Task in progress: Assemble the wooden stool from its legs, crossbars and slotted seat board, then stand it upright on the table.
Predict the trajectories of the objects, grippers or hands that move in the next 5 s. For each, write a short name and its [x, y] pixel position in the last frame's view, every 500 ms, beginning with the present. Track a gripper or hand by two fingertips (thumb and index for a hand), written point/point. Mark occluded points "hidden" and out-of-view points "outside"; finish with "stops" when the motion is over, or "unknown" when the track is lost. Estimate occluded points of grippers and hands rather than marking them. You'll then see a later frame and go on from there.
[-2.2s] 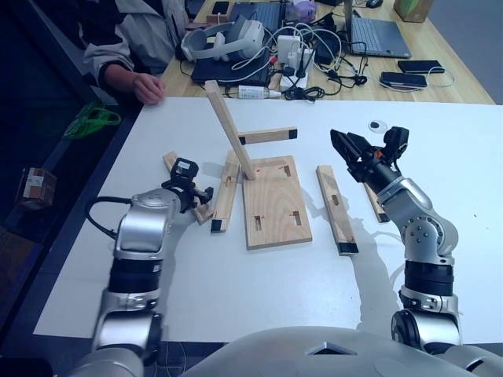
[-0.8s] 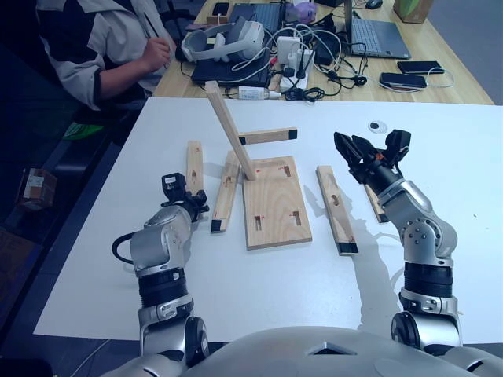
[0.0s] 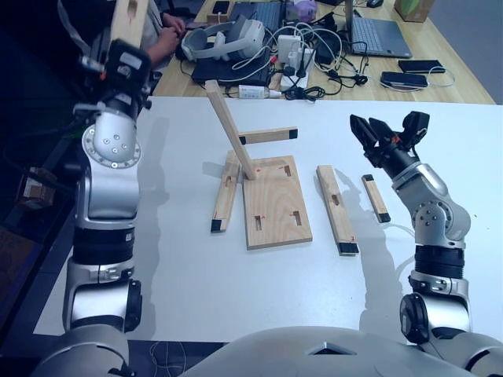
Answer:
wooden stool leg: [130, 17] [263, 4] [317, 52] [354, 92] [350, 99] [369, 79] [347, 94] [321, 114] [336, 109] [350, 116] [331, 137]
left gripper: [109, 38]/[141, 42] [230, 0]/[256, 28] [283, 43]/[299, 66] [323, 79]/[331, 98] [320, 92]/[327, 111] [286, 102]/[299, 110] [259, 53]/[297, 63] [239, 5]/[306, 27] [197, 8]/[275, 35] [113, 0]/[188, 3] [152, 42]/[209, 54]
right gripper: [351, 115]/[370, 118] [349, 53]/[376, 53] [329, 85]/[334, 59] [311, 111]/[302, 69] [310, 113]/[304, 84] [333, 90]/[337, 66] [322, 95]/[334, 77] [306, 107]/[324, 93] [327, 100]/[347, 91] [353, 97]/[371, 98] [340, 116]/[357, 119]
hand on the left: [176, 30]/[180, 35] [182, 20]/[193, 25] [189, 10]/[200, 15] [193, 3]/[205, 7] stops
hand on the right: [174, 20]/[182, 31] [184, 11]/[192, 20] [193, 6]/[199, 16] [200, 2]/[205, 13] stops

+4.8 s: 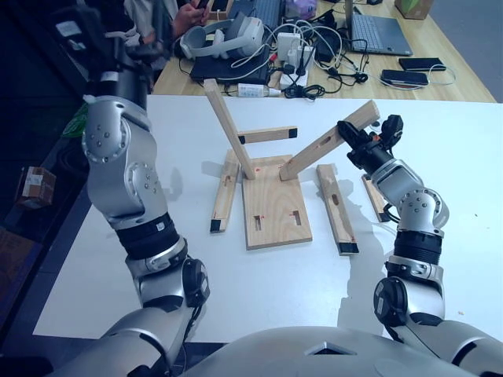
slotted wooden seat board: [276, 202] [276, 202] [280, 198] [285, 194] [290, 192] stops
wooden stool leg: [329, 141] [330, 135] [328, 127] [328, 119] [334, 119] [334, 119] [335, 118] [330, 117] [315, 117] [312, 115] [318, 115]
wooden stool leg: [231, 130] [231, 130] [238, 126] [247, 121] [254, 119] [255, 119] [256, 120] [253, 123] [242, 127] [242, 124] [245, 122]
wooden crossbar with black ends: [268, 136] [268, 136] [274, 132] [282, 128] [289, 126] [289, 126] [290, 127] [289, 129] [278, 130] [276, 126] [280, 125]
left gripper: [81, 0]/[163, 2] [194, 84]/[239, 111] [217, 139]/[250, 168] [234, 178]/[258, 204] [265, 173]/[289, 198] [262, 184]/[279, 211] [265, 188]/[281, 207] [266, 189]/[280, 208] [266, 191]/[280, 210] [265, 189]/[278, 206] [262, 186]/[274, 203]
right gripper: [338, 122]/[354, 123] [337, 116]/[354, 117] [330, 109]/[348, 110] [326, 102]/[344, 102] [333, 101]/[351, 101] [334, 101]/[351, 101] [334, 100]/[352, 99] [328, 98]/[346, 96] [310, 101]/[328, 97] [306, 101]/[323, 96] [312, 100]/[329, 96]

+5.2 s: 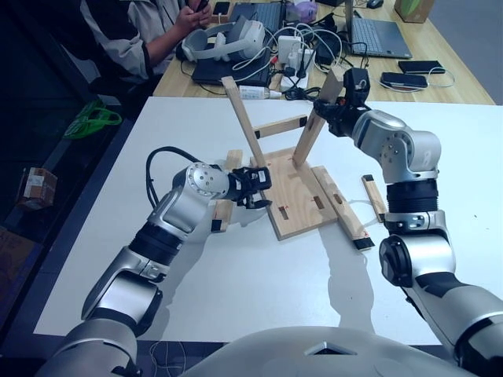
slotted wooden seat board: [292, 193] [292, 203] [292, 203] [292, 203] [298, 200] [298, 200] [297, 200] [295, 197] stops
wooden stool leg: [319, 116] [327, 129] [326, 128] [325, 126] [333, 124] [333, 125] [331, 125] [328, 122] [328, 120] [323, 121] [319, 122]
wooden stool leg: [244, 123] [252, 130] [251, 130] [250, 131] [258, 126] [258, 128] [257, 129] [256, 126] [256, 124] [252, 127] [248, 130]
wooden crossbar with black ends: [281, 126] [288, 135] [287, 135] [286, 136] [294, 132] [293, 133] [291, 133] [290, 130] [290, 128] [287, 130] [283, 131]
left gripper: [261, 185]/[273, 202] [256, 174]/[269, 192] [271, 127]/[294, 150] [286, 81]/[319, 108] [284, 152]/[304, 176] [274, 183]/[288, 205] [267, 200]/[278, 221] [262, 195]/[273, 215] [259, 192]/[270, 212] [265, 195]/[276, 215] [271, 199]/[281, 218]
right gripper: [314, 101]/[331, 97] [324, 114]/[342, 112] [321, 114]/[340, 112] [319, 115]/[339, 112] [332, 95]/[361, 93] [337, 95]/[358, 92] [337, 93]/[354, 91] [336, 89]/[353, 88] [337, 86]/[355, 86] [332, 87]/[349, 87] [326, 88]/[344, 88]

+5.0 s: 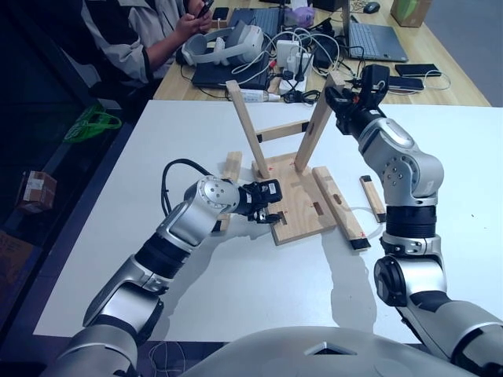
slotted wooden seat board: [292, 198] [292, 196] [292, 197] [293, 199] [295, 200] [298, 199] [301, 199] stops
wooden stool leg: [248, 130] [249, 127] [249, 128] [246, 133] [246, 136] [249, 135] [251, 134] [254, 133] [253, 134] [249, 137] [251, 141]
wooden stool leg with black end: [341, 208] [342, 208] [342, 208] [342, 208] [344, 207] [347, 206] [350, 204] stops
left gripper: [271, 199]/[281, 218] [260, 195]/[272, 213] [247, 173]/[261, 190] [231, 124]/[250, 139] [223, 98]/[244, 111] [228, 106]/[246, 118] [233, 113]/[248, 126] [238, 107]/[253, 118] [244, 99]/[259, 109] [253, 91]/[267, 102] [258, 96]/[268, 106]
right gripper: [326, 88]/[344, 88] [327, 88]/[345, 87] [326, 88]/[345, 87] [322, 89]/[342, 87] [320, 94]/[340, 92] [319, 106]/[338, 103] [319, 118]/[336, 114] [319, 118]/[336, 114] [318, 118]/[334, 114] [315, 114]/[332, 109] [317, 95]/[336, 91]

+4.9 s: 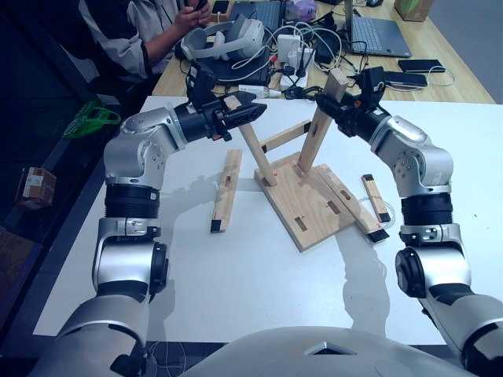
slotted wooden seat board: [303, 201] [304, 201] [302, 199] [301, 199] [304, 201] [307, 203] [304, 199] [306, 199] [298, 181] [290, 174] [291, 178]
wooden stool leg: [323, 120] [327, 121] [323, 119] [320, 118] [324, 120] [328, 123] [325, 121] [325, 120] [307, 101] [290, 94] [299, 98]
wooden stool leg: [251, 141] [253, 141] [252, 142] [250, 143] [254, 144] [259, 145] [259, 143] [261, 142] [248, 130] [238, 124] [241, 121]
wooden crossbar with black ends: [286, 136] [288, 136] [287, 137] [286, 137] [289, 140] [292, 143] [290, 141] [292, 140] [281, 123] [268, 115] [273, 116]
wooden stool leg with black end: [351, 203] [351, 203] [351, 203] [351, 203] [351, 203] [351, 203] [351, 203] [352, 203] [360, 195] stops
left gripper: [257, 96]/[267, 106] [260, 97]/[270, 108] [260, 100]/[270, 114] [259, 102]/[270, 117] [263, 103]/[274, 118] [268, 104]/[278, 119] [268, 102]/[279, 116] [270, 100]/[281, 113] [253, 87]/[267, 100] [233, 69]/[254, 80] [203, 24]/[227, 28]
right gripper: [316, 96]/[335, 91] [321, 91]/[340, 90] [318, 88]/[337, 86] [312, 90]/[332, 87] [310, 108]/[330, 102] [307, 126]/[329, 118] [302, 125]/[322, 117] [305, 126]/[324, 119] [317, 117]/[335, 112] [317, 190]/[332, 181] [312, 208]/[322, 194]
hand on the left: [193, 9]/[202, 13] [192, 8]/[202, 14] [192, 10]/[201, 15] [192, 11]/[201, 16] [191, 11]/[201, 16] [191, 11]/[200, 16] [193, 19]/[203, 23] [194, 18]/[204, 23] [192, 9]/[201, 14] stops

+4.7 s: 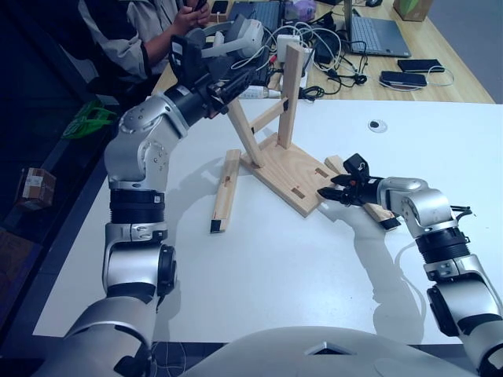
slotted wooden seat board: [290, 174] [292, 181] [293, 180] [294, 192] [296, 204] [292, 205] [275, 207] [272, 208] [270, 210] [271, 208] [274, 205]
wooden stool leg: [291, 95] [304, 100] [303, 99] [313, 111] [323, 123] [323, 125] [329, 141] [329, 145] [327, 146] [328, 143] [322, 136]
wooden stool leg: [238, 124] [242, 119] [243, 120] [248, 127] [252, 134] [252, 132] [261, 122] [262, 122] [257, 126] [258, 122] [250, 124]
wooden crossbar with black ends: [268, 115] [276, 116] [276, 116] [283, 126] [289, 136] [288, 136] [294, 139] [293, 140] [289, 145] [290, 141] [284, 138]
left gripper: [234, 60]/[256, 69] [182, 0]/[208, 0] [240, 160]/[258, 173] [249, 166]/[265, 179] [257, 171]/[273, 185] [262, 175]/[276, 192] [258, 182]/[273, 198] [255, 204]/[267, 220] [254, 207]/[265, 224] [254, 196]/[267, 210] [252, 191]/[266, 203]
right gripper: [317, 191]/[330, 180] [309, 220]/[317, 204] [311, 200]/[322, 185] [300, 207]/[310, 194] [289, 214]/[298, 203] [319, 198]/[332, 188] [323, 49]/[343, 33] outside [296, 77]/[315, 64] [288, 102]/[297, 90] [292, 131]/[304, 118]

